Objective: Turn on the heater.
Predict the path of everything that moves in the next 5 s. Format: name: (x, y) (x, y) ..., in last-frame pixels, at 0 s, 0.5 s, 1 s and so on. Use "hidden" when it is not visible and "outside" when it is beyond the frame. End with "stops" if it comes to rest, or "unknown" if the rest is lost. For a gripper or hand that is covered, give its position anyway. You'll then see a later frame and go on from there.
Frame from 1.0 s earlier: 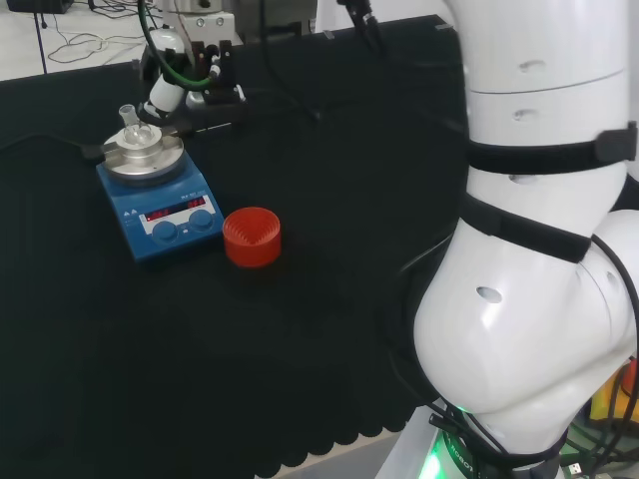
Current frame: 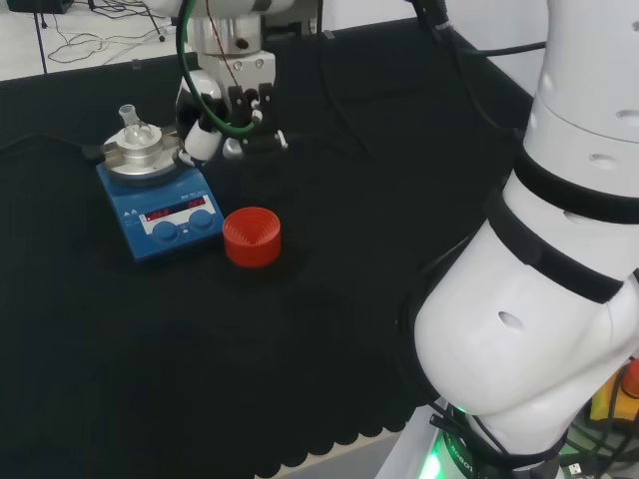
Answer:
robot's hand: (184, 154) (207, 181) (215, 192) (205, 204) (201, 216) (199, 219) (204, 222) (206, 224) stops

